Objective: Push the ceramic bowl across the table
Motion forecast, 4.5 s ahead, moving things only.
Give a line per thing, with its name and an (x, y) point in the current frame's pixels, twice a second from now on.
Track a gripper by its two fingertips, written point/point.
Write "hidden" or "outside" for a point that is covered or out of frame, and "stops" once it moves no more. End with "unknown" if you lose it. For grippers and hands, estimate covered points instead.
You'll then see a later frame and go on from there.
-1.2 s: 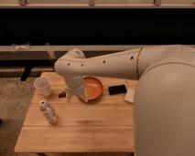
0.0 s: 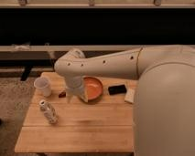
orange ceramic bowl: (89, 89) (89, 89) (89, 89) (89, 89) (89, 89) (89, 89) (89, 89) (90, 90) (91, 97) (91, 103)
robot's right gripper: (69, 103)/(88, 101) (69, 103)/(88, 101) (69, 103)/(88, 101) (69, 100)/(88, 98) (79, 86)/(96, 85) (81, 85)/(96, 83) (82, 91)/(96, 90) (83, 97)/(97, 96) (82, 106)/(97, 105) (83, 116)/(99, 116)

